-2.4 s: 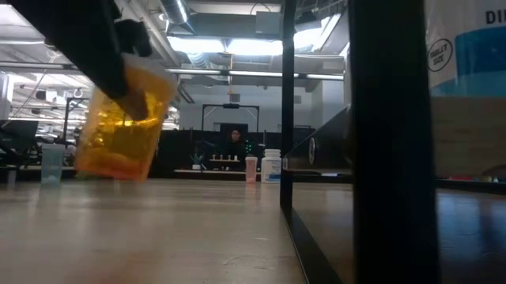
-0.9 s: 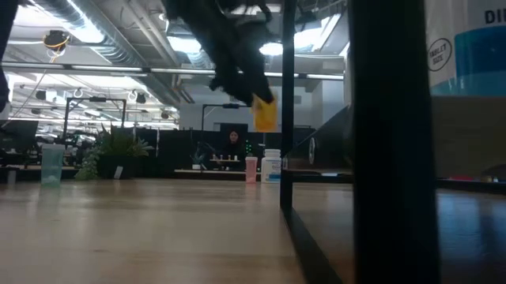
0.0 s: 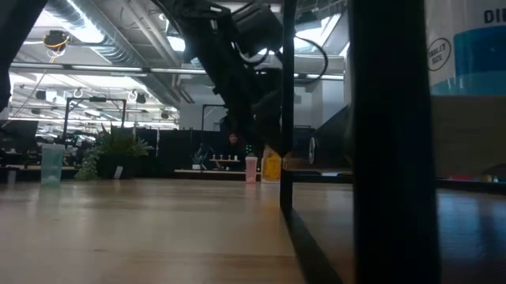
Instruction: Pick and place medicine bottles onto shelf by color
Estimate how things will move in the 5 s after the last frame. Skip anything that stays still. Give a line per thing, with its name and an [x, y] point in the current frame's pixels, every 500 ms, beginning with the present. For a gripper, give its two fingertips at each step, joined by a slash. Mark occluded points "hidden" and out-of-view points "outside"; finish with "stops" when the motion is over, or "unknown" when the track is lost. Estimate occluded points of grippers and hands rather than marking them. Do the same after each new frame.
robot's left gripper: [271, 156]/[282, 155] [269, 158]/[280, 158] [270, 158]/[280, 158] [270, 158]/[281, 158] [268, 158]/[282, 157] [264, 145]/[283, 144] [254, 94]/[270, 85] [227, 45]/[235, 26] [209, 29]/[216, 9] [201, 15]/outside [179, 13]/outside
robot's right gripper: outside outside outside outside outside outside outside outside outside outside [294, 41]/[288, 59]

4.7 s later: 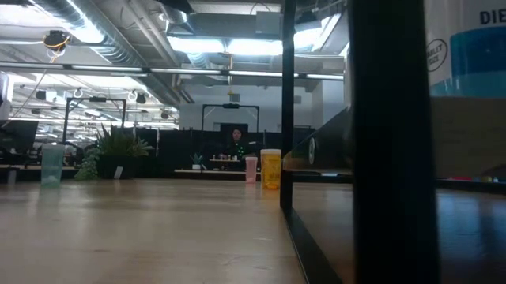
robot's left gripper: [191, 12]/outside [176, 15]/[180, 0] [174, 26]/[177, 10] stops
robot's right gripper: outside [290, 65]/[286, 79] [282, 91]/[278, 99] [282, 90]/[278, 99] [279, 89]/[275, 98] [278, 90]/[274, 101] [275, 100]/[271, 111] [277, 138]/[271, 141] [274, 159]/[267, 158] [272, 161]/[266, 160] [270, 161]/[268, 161]

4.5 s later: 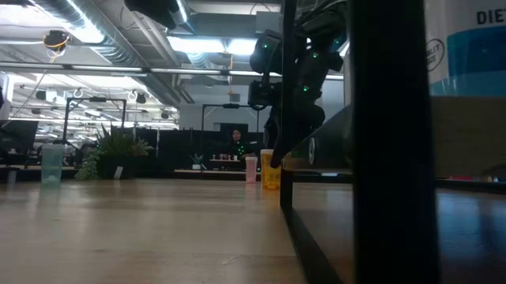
orange pill bottle: [271, 169] [271, 168] [270, 166] [270, 153] hidden hidden hidden hidden hidden hidden hidden
robot's left gripper: [175, 29]/[177, 13] [175, 29]/[177, 13] [175, 29]/[177, 13] [175, 29]/[177, 13] [175, 29]/[177, 13] [175, 28]/[177, 12] [175, 28]/[178, 12] outside outside outside outside
robot's right gripper: [272, 161]/[266, 160] [270, 161]/[268, 161] [268, 159]/[269, 161] [263, 139]/[267, 144] [296, 65]/[300, 79] [395, 12]/[390, 38] outside outside outside outside outside

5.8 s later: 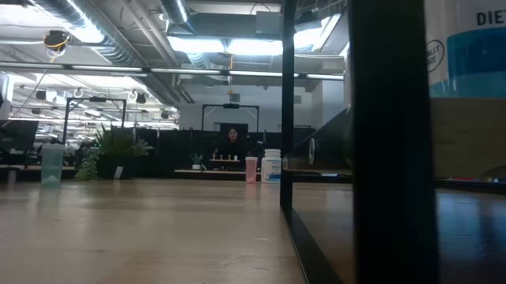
robot's left gripper: outside outside outside outside outside outside outside outside outside outside [132, 42]/[153, 30]
robot's right gripper: outside outside outside outside outside outside outside outside outside outside/[360, 4] outside/[333, 14]

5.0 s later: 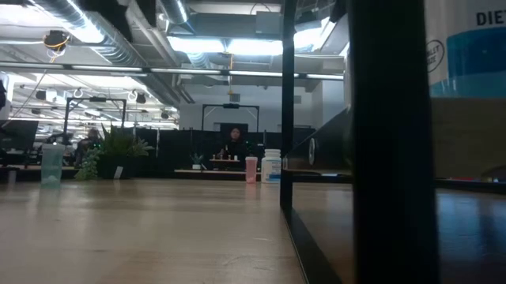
robot's left gripper: [132, 42]/[153, 30] [138, 55]/[157, 46] [182, 66]/[202, 56] [227, 86]/[240, 78] [248, 115]/[250, 113] [262, 132]/[263, 129] [266, 140]/[268, 137] [265, 146]/[272, 141] [271, 152]/[278, 149] stops
robot's right gripper: outside/[333, 14] [351, 10]/[336, 24] [340, 19]/[328, 31] [329, 29]/[322, 40] [310, 31]/[313, 42] [310, 35]/[317, 45] stops

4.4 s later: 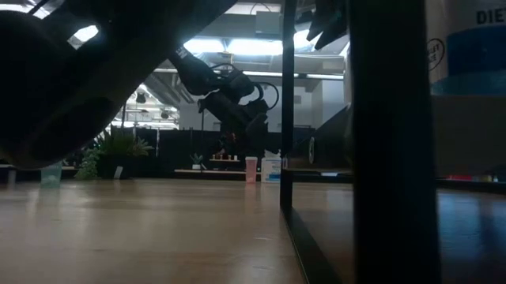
white bottle with blue label: [272, 166] [272, 166] [273, 166] [273, 157] [280, 146] [294, 133] [317, 129] [317, 145] [319, 150] [321, 154] [322, 157]
robot's left gripper: [271, 154]/[278, 151] [272, 154]/[277, 152] [272, 154]/[277, 152] [274, 150]/[278, 147] [277, 126]/[280, 122] [297, 117]/[299, 111] [322, 106]/[325, 97] [323, 127]/[326, 120] [324, 133]/[326, 127] [323, 133]/[325, 128] [326, 141]/[329, 137]
robot's right gripper: [308, 36]/[316, 45] [308, 36]/[316, 45] [307, 35]/[316, 45] [308, 36]/[316, 45] [311, 33]/[314, 43] outside/[334, 5] outside outside stops

